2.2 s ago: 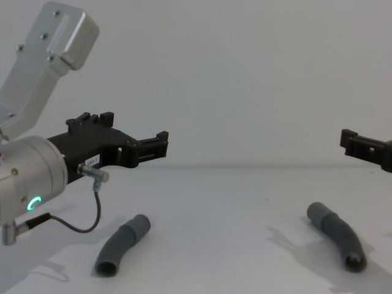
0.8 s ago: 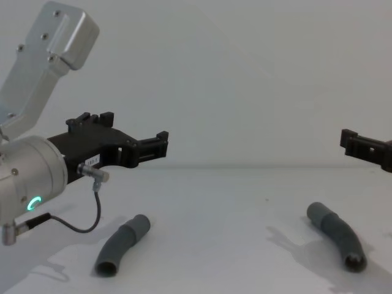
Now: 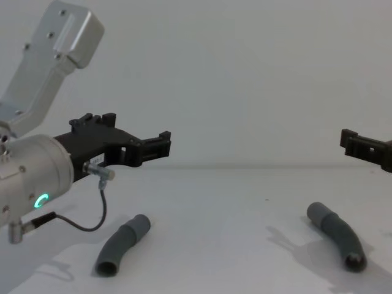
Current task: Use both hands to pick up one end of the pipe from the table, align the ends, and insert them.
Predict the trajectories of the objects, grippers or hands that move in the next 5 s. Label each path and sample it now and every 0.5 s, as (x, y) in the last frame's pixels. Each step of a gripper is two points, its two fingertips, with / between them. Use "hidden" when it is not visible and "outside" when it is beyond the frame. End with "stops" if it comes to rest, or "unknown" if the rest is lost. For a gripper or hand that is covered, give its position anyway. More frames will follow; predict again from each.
robot's left gripper: (114, 117)/(166, 137) (121, 125)/(177, 142) (101, 131)/(162, 148) (92, 146)/(152, 164) (97, 170)/(154, 187) (92, 185)/(147, 202) (91, 203)/(146, 219) (99, 208)/(152, 224) (103, 211)/(155, 227) (106, 217)/(157, 232) (108, 223)/(157, 238)

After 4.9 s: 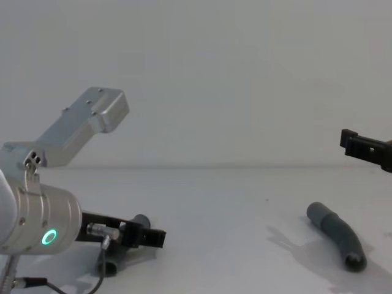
gray hose with white connector: (124, 240) (121, 239) (121, 241) (119, 241) (128, 213) (140, 171) (154, 150) (164, 140) (159, 136) (156, 139) (158, 142)
robot's left gripper: (107, 222)/(158, 237) (118, 229)/(151, 238) (124, 233)/(143, 239) (122, 233)/(140, 238) (126, 206)/(144, 212) (143, 163)/(159, 169) (163, 141)/(176, 148) (174, 134)/(185, 142) (176, 132)/(182, 141) (174, 138)/(176, 147) (178, 140)/(179, 149)

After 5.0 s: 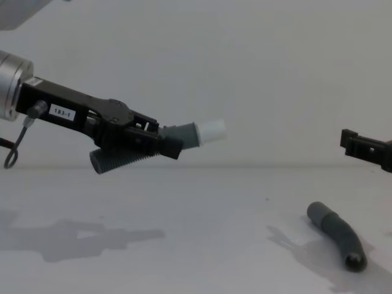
robot's right gripper: (343, 135)/outside (337, 128)/outside (319, 143)/(376, 136) (316, 170)/(373, 161) (316, 190)/(373, 179) (315, 204)/(370, 194) (316, 212)/(369, 203) (320, 220)/(373, 212) (320, 225)/(371, 218) (320, 228)/(362, 220) (330, 228)/(348, 225)

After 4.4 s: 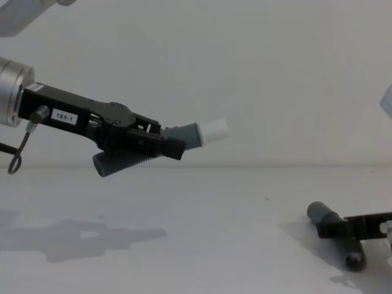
gray hose with white connector: (161, 143) (161, 143) (161, 143) (161, 143) (161, 143) (161, 143) (161, 143) (162, 141) (166, 140) (170, 142) (174, 145)
gray hose with socket end: (339, 233) (340, 228) (341, 223) (334, 201) (324, 167) (323, 140) (329, 124) (338, 122) (343, 126) (342, 131) (339, 134)
robot's left gripper: (180, 141)/(182, 149) (180, 141)/(182, 149) (180, 141)/(182, 149) (180, 141)/(182, 149) (180, 141)/(182, 149) (180, 141)/(182, 149) (180, 141)/(182, 149) (180, 140)/(182, 149) (185, 137)/(187, 146) (192, 140)/(192, 149) (195, 143)/(195, 152)
robot's right gripper: (319, 228)/(365, 220) (327, 228)/(351, 224) (331, 225)/(342, 223) (320, 195)/(330, 192) (308, 164)/(317, 159) (309, 139)/(315, 131) (320, 124)/(323, 114) (336, 124)/(335, 111) (343, 132)/(340, 117) (341, 136)/(337, 121) (336, 139)/(333, 124)

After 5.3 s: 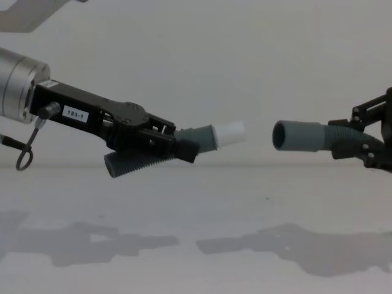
gray hose with socket end: (334, 140) (327, 145) (319, 143) (311, 141) (306, 138) (302, 136) (300, 134) (298, 131) (295, 128) (292, 125) (288, 125)
robot's right gripper: (332, 145)/(328, 130) (325, 150)/(322, 135) (319, 149)/(316, 135) (310, 146)/(307, 132) (303, 143)/(300, 130) (298, 141)/(296, 127) (295, 139)/(293, 125) (296, 135)/(293, 121) (293, 131)/(291, 117) (289, 128)/(286, 114) (285, 129)/(281, 115)

